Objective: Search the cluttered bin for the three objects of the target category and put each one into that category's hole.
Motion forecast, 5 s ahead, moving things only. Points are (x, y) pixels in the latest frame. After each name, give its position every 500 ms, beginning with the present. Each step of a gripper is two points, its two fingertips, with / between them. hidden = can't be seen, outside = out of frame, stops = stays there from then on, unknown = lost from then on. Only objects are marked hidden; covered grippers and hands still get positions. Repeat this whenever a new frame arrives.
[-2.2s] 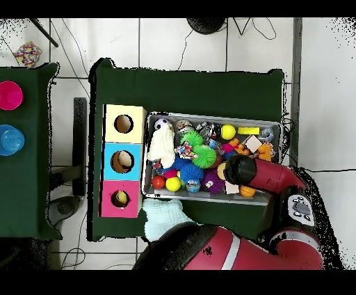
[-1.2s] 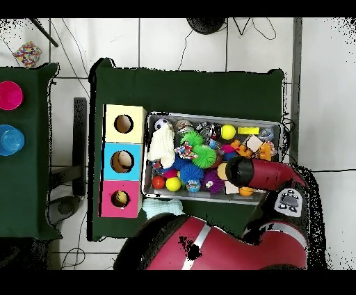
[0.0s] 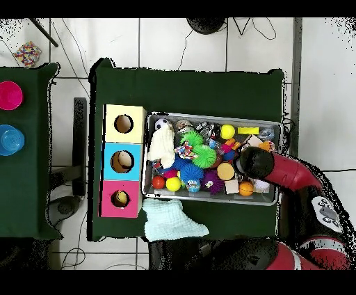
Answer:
orange toy brick: (236, 147) (234, 147) (234, 147) (234, 147) hidden (243, 154) (243, 154) (242, 154) (241, 152) stops
long orange toy brick: (265, 153) hidden hidden hidden (265, 164) (259, 160) (259, 160) (262, 162) (265, 164) stops
gripper: (244, 150)/(250, 159) (235, 140)/(241, 148) (237, 140)/(242, 148) (238, 139)/(244, 146) (238, 132)/(246, 138) (234, 124)/(244, 128) (236, 123)/(245, 127) (246, 124)/(255, 128) (259, 125)/(270, 128) (257, 125)/(267, 129) (255, 125)/(265, 129)

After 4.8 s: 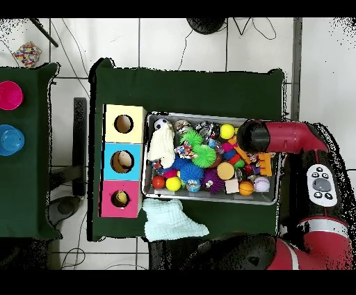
gripper: (255, 125)/(265, 129) (255, 126)/(265, 130) (257, 128)/(267, 133) (257, 128)/(266, 133) (257, 128)/(266, 133) (257, 129)/(265, 135) (246, 134)/(253, 141) (245, 134)/(249, 139) (245, 135)/(249, 139) (244, 134)/(248, 137) (243, 131)/(248, 135)

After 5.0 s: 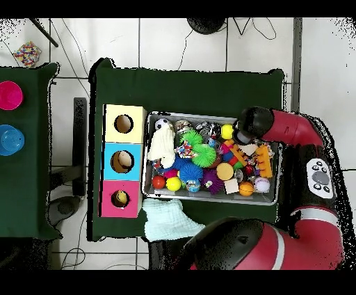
wooden cube: (249, 147) hidden hidden (250, 137) (250, 137) (250, 137) hidden (250, 137) stops
gripper: (243, 131)/(248, 135) (244, 132)/(249, 135) (240, 136)/(245, 139) (236, 150)/(241, 154) (230, 161)/(236, 168) (228, 166)/(235, 174) (230, 149)/(238, 156) (240, 118)/(248, 126) (241, 103)/(250, 111) (231, 101)/(240, 109) (225, 106)/(234, 114)

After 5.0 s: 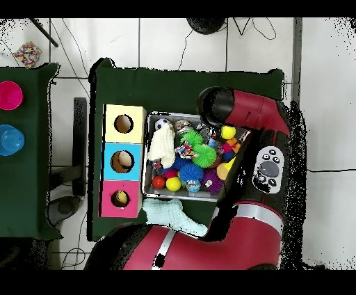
green spiky ball: (191, 141) (191, 141) (191, 141) (191, 141) (191, 141) (190, 141) (182, 140) stops
gripper: (225, 106)/(234, 114) (224, 108)/(232, 116) (222, 116)/(230, 123) (224, 117)/(232, 125) (233, 133)/(240, 141) (223, 148)/(230, 156) (208, 145)/(212, 155) (209, 139)/(211, 149) (207, 131)/(209, 141) (206, 129)/(208, 139) (206, 127)/(208, 138)

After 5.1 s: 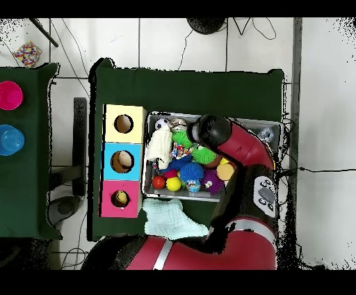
multicoloured patterned beanbag: (181, 150) (181, 150) (181, 150) (181, 152) (186, 154) (192, 155) hidden hidden (194, 154) stops
gripper: (207, 127)/(209, 137) (210, 122)/(212, 133) (209, 125)/(211, 135) (197, 149)/(200, 159) (195, 149)/(198, 159) (204, 131)/(206, 140) (196, 129)/(199, 138) (197, 135)/(200, 144) (213, 124)/(217, 134) (219, 118)/(223, 128) (219, 122)/(223, 132)

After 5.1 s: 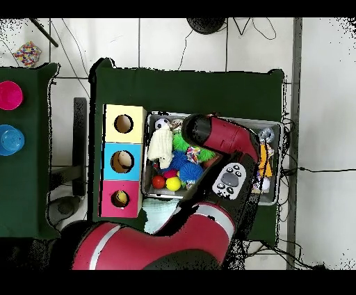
gripper: (220, 125)/(224, 134) (231, 139)/(235, 149) (236, 139)/(241, 149) (226, 135)/(230, 144) (220, 143)/(225, 152) (229, 147)/(234, 156) (224, 140)/(229, 149) (219, 139)/(223, 149) (222, 139)/(225, 144) (223, 141)/(223, 141) (215, 141)/(215, 141)

